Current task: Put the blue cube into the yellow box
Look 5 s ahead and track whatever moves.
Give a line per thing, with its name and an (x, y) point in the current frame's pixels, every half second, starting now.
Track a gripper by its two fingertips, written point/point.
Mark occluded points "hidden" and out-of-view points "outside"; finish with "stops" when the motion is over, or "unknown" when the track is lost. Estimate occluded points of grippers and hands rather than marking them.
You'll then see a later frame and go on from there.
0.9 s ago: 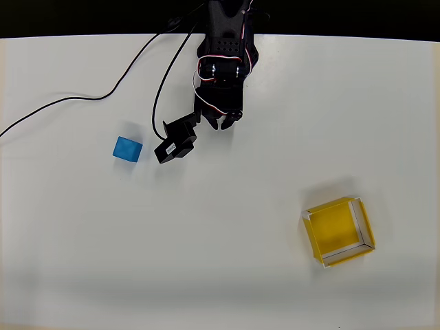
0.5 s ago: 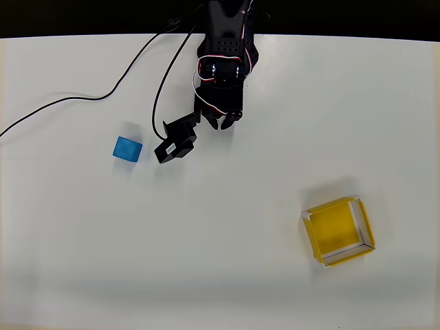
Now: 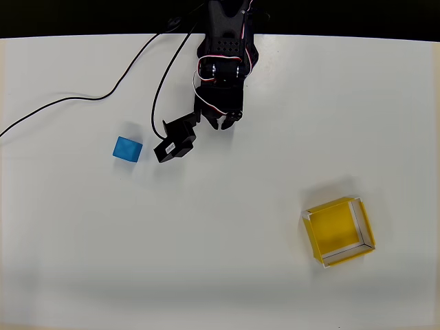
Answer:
blue cube: (128, 149) (128, 149) (128, 149) (128, 149) (128, 149) (128, 149) (128, 149) (128, 149) (127, 149) (126, 148) (134, 172)
gripper: (218, 129)/(218, 129) (199, 150)/(228, 156) (153, 158)/(191, 178) (108, 140)/(139, 172) (99, 136)/(125, 169) (106, 135)/(134, 165) (114, 140)/(142, 167) (116, 147)/(141, 169) (115, 148)/(135, 164) (116, 145)/(130, 156) (117, 168)/(133, 178)

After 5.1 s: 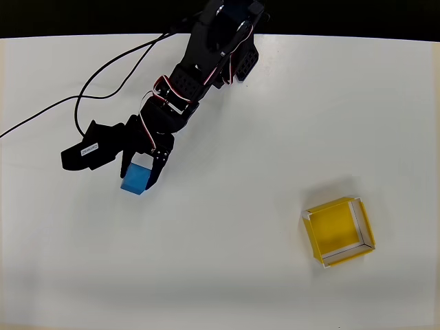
blue cube: (136, 179) (243, 216) (324, 204) (341, 232) (338, 231) (335, 221) (351, 230) stops
gripper: (123, 181)/(140, 190) (226, 227)/(249, 226) (316, 217)/(336, 206) (335, 246)/(354, 235) (332, 244)/(350, 234) (331, 234)/(349, 225) (333, 240)/(354, 228) (264, 244)/(283, 240) (214, 185)/(231, 186) (212, 154)/(224, 155) (215, 135)/(215, 135)

